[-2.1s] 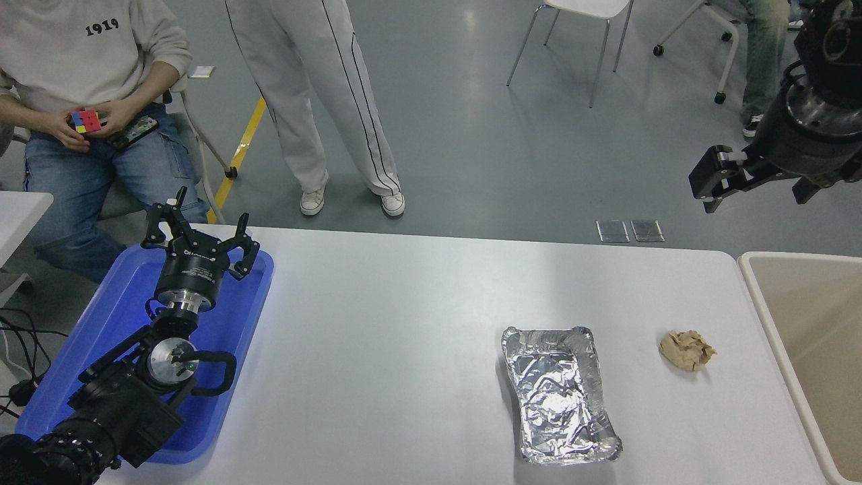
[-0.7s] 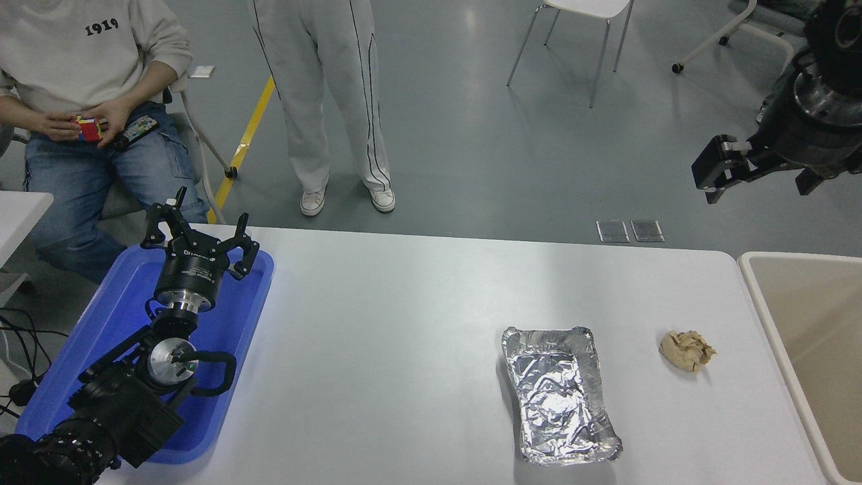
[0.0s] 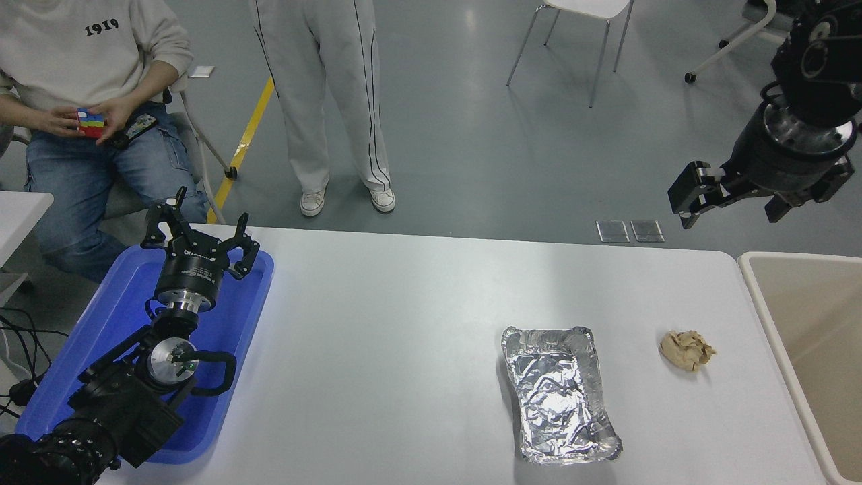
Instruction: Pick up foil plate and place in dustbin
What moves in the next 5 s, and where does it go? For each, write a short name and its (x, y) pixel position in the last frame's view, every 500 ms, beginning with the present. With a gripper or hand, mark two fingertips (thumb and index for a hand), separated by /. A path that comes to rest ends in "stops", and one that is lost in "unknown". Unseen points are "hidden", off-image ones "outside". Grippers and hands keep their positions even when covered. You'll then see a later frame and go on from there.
silver foil plate: (559, 395) (559, 395) (559, 395) (559, 395) (559, 395) (555, 395) (548, 399) (553, 404) (578, 386) (598, 326) (619, 254)
multicolored puzzle cube: (92, 124) (90, 123) (90, 124) (81, 108) (85, 119) (90, 126) (91, 128) (93, 127) (95, 129) (97, 134) (92, 129)
right hand: (90, 110)/(98, 140) (92, 109)/(96, 137) (96, 106)/(98, 131) (87, 100)/(84, 120) (91, 109)/(94, 131) (90, 111)/(102, 137) (92, 113)/(103, 138) (95, 112)/(104, 140) (94, 114)/(105, 144) (94, 118)/(111, 147) (91, 115)/(105, 140)
robot's right gripper: (690, 221)/(770, 216) (650, 292)/(714, 292) (617, 365)/(675, 369) (583, 366)/(635, 375) (565, 374)/(612, 380) (581, 396)/(590, 397) (591, 406)/(591, 406) (596, 407)/(596, 407) (627, 394)/(627, 394) (647, 336)/(647, 336) (675, 256)/(675, 256)

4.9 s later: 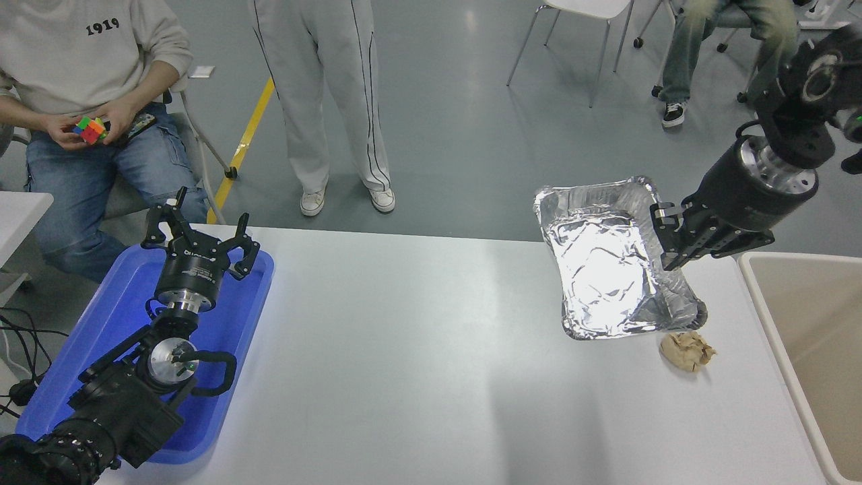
silver foil plate: (616, 259) (640, 227) (719, 229) (817, 251) (856, 300) (855, 325) (857, 340) (854, 364) hidden hidden hidden
left hand: (79, 119)/(84, 140) (78, 117)/(85, 136) (72, 117)/(84, 136) (71, 119)/(81, 136) (76, 115)/(76, 132) (78, 112)/(78, 130) (79, 116)/(88, 135) (65, 132)/(70, 147) (88, 127)/(93, 145) stops
robot's right gripper: (670, 264)/(670, 264) (700, 230)/(700, 230) (783, 238)/(783, 238) outside outside outside outside outside outside outside (825, 315)/outside

